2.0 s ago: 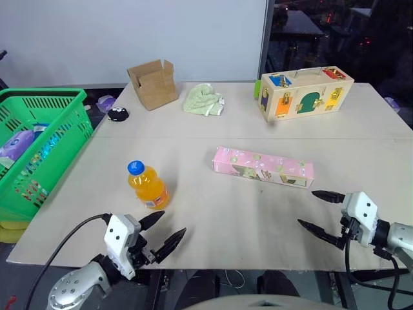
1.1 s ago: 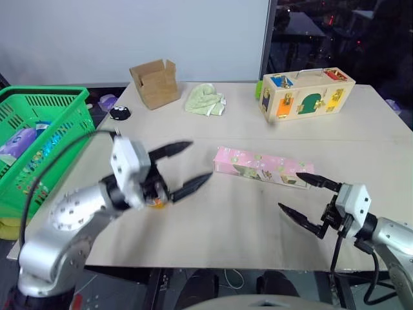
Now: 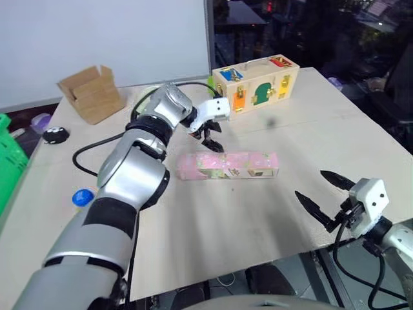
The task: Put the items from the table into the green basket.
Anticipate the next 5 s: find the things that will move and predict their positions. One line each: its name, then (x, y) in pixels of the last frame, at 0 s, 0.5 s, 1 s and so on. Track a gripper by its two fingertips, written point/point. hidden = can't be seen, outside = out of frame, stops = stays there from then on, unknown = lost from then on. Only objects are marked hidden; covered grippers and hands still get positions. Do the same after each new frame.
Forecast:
long pink carton: (227, 166) (208, 168) (208, 168) (210, 164) (212, 163) (140, 130) (68, 97) (6, 89) hidden hidden (3, 98)
orange drink bottle with blue cap: (99, 208) (69, 230) (69, 230) (75, 224) (81, 221) (107, 207) (132, 193) (156, 179) (157, 178) (156, 178) (154, 179)
left gripper: (221, 131)/(224, 152) (220, 147)/(221, 167) (216, 150)/(216, 168) (207, 155)/(206, 175) (206, 154)/(209, 171) (136, 123)/(140, 135) (66, 92)/(71, 99) (8, 96)/(15, 98) outside outside outside
right gripper: (320, 171)/(295, 191) (318, 174)/(292, 196) (312, 168)/(289, 190) (307, 163)/(289, 187) (304, 165)/(286, 188) (274, 149)/(258, 174) (243, 133)/(230, 161) (216, 121)/(205, 151) (201, 113)/(189, 147) (194, 108)/(181, 147) (196, 111)/(183, 149)

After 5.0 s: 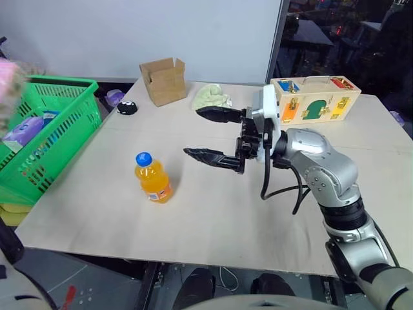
long pink carton: (3, 98) (30, 141) (31, 143) (31, 143) (30, 143) (29, 144) (30, 144) (30, 143) (30, 143) hidden (45, 133)
orange drink bottle with blue cap: (154, 179) (146, 183) (146, 183) (146, 183) (146, 183) (144, 182) (141, 181) (136, 180) (132, 176) (44, 126) hidden
left gripper: outside (93, 136)/(121, 147) (109, 155)/(135, 166) (120, 167)/(146, 178) (132, 176)/(158, 186) (137, 177)/(161, 184) (135, 177)/(159, 181) (130, 176)/(154, 180) (127, 174)/(151, 176) (44, 126)/(68, 127) outside
right gripper: (196, 111)/(183, 149) (219, 129)/(208, 163) (233, 140)/(223, 171) (237, 141)/(227, 173) (240, 142)/(230, 174) (240, 141)/(229, 173) (238, 141)/(228, 173) (232, 141)/(222, 174) (221, 139)/(213, 177) (208, 126)/(199, 167) (187, 116)/(177, 159)

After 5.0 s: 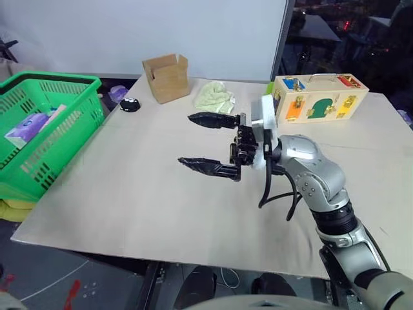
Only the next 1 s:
right gripper: (187, 116)/(177, 159) (188, 110)/(174, 151) (192, 110)/(177, 148)

